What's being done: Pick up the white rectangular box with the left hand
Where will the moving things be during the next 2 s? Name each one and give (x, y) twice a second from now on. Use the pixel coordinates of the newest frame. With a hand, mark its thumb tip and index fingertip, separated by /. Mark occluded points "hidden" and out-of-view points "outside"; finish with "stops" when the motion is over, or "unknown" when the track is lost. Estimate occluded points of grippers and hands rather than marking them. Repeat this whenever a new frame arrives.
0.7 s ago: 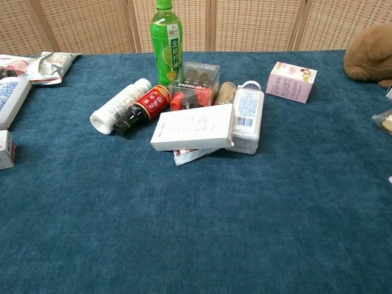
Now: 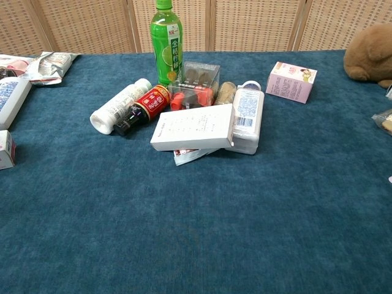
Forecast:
white rectangular box: (194, 128) (194, 128) (194, 128) (194, 128) (186, 119)
left robot hand: outside (29, 140)/(66, 62) (98, 146)/(132, 78) (170, 152)/(196, 97) (183, 140)/(198, 92)

